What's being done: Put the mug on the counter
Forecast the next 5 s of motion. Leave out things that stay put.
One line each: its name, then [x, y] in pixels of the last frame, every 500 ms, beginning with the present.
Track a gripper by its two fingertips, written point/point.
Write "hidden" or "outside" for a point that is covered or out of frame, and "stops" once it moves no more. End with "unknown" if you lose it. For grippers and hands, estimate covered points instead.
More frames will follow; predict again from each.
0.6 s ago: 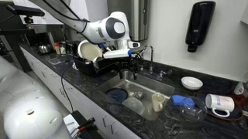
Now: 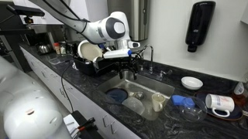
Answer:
cream mug: [158, 102] [158, 102] [158, 102] [158, 102] [158, 102] [158, 102] [159, 102] [162, 100] [164, 93] [166, 82] [170, 80]
robot gripper: [121, 78]/[135, 79] [127, 81]/[141, 82] [133, 84]/[146, 85] [138, 89]/[151, 88] [143, 95]/[155, 94] [148, 101]/[158, 100] [152, 104]/[158, 103] [155, 101]/[158, 101] [157, 94]/[160, 93] [158, 84]/[161, 83] [163, 82]/[165, 81]

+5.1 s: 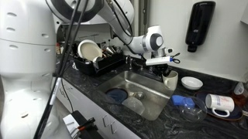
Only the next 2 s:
cream mug: [170, 80] [177, 84] [181, 86] [183, 86] [183, 86]
robot gripper: [163, 82]/[166, 81] [170, 84]/[173, 83] [176, 85]/[178, 84] [176, 83]/[183, 82] [174, 81]/[186, 81]

